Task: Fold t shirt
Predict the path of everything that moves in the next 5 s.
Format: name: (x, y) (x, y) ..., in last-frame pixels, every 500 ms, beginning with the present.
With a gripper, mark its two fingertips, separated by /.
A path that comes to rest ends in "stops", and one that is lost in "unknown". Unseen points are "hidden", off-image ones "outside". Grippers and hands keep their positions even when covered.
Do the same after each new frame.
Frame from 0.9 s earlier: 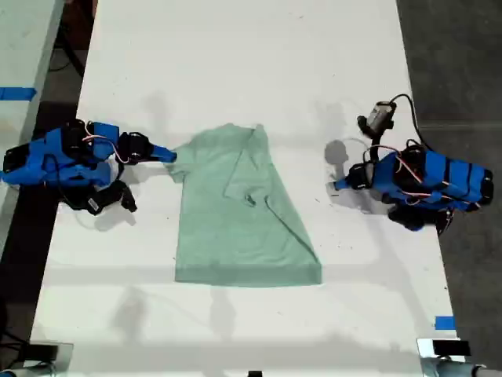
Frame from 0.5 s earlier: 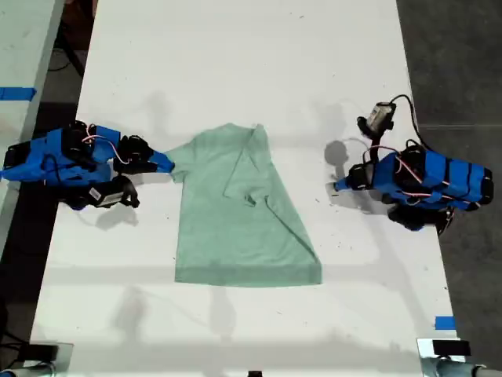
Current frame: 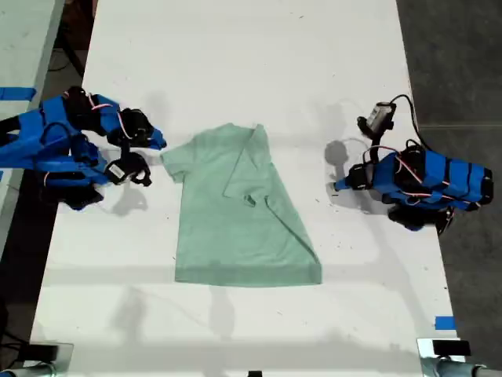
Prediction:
left gripper: (165, 145)/(160, 148) (168, 150)/(161, 153) (171, 156)/(162, 159) (199, 161)/(192, 162) (227, 165)/(223, 166) (253, 169)/(224, 167) (180, 136)/(174, 139) (174, 167)/(171, 170) (175, 163)/(172, 166) (176, 160)/(173, 163) (176, 154)/(174, 157)

